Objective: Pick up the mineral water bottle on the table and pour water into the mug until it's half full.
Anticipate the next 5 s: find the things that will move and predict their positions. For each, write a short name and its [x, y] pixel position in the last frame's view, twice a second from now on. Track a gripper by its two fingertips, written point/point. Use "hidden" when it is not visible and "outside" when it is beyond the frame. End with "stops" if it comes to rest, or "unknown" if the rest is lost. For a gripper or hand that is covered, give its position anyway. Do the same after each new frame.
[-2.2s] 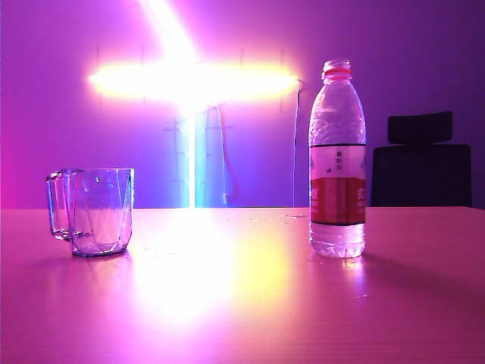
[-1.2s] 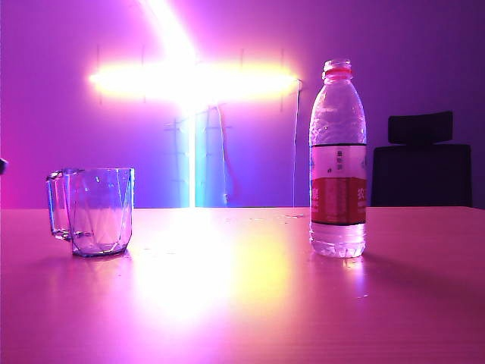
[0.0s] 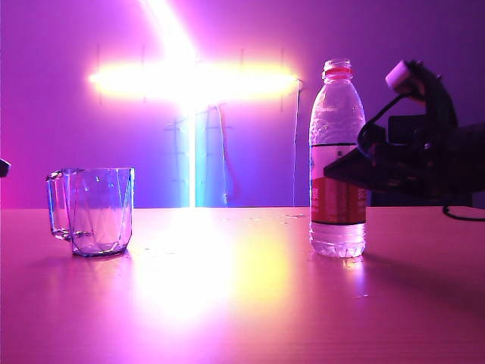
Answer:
clear water bottle with red label: [337, 161] [337, 161] [334, 161] [311, 151] [244, 128] [189, 138] [182, 151] [190, 155] [194, 148] [198, 147] [200, 145]
robot's left gripper: [8, 175]/[8, 175] [8, 175]/[8, 175] [8, 175]/[8, 175] outside outside stops
robot's right gripper: [326, 173]/[366, 182] [308, 165]/[346, 173] [303, 174]/[334, 181] [307, 173]/[324, 177] [226, 150]/[242, 145] [188, 156]/[199, 140] [185, 177]/[190, 156] [208, 176]/[208, 154] [209, 164]/[207, 141] [213, 162]/[210, 138] [216, 161]/[212, 137]

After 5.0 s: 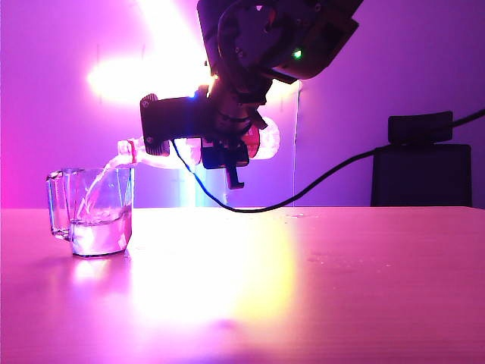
clear water bottle with red label: [200, 145] [200, 143] [202, 137] [264, 130] [311, 160] [313, 160] stops
robot's right gripper: [216, 161]/[212, 137] [216, 160]/[215, 137] [208, 158]/[218, 137] [250, 151]/[273, 147] [283, 176]/[317, 178] [287, 191]/[339, 195] [328, 139]/[387, 158] [402, 80]/[403, 81] [420, 33]/[420, 33] [463, 51]/[464, 51] outside

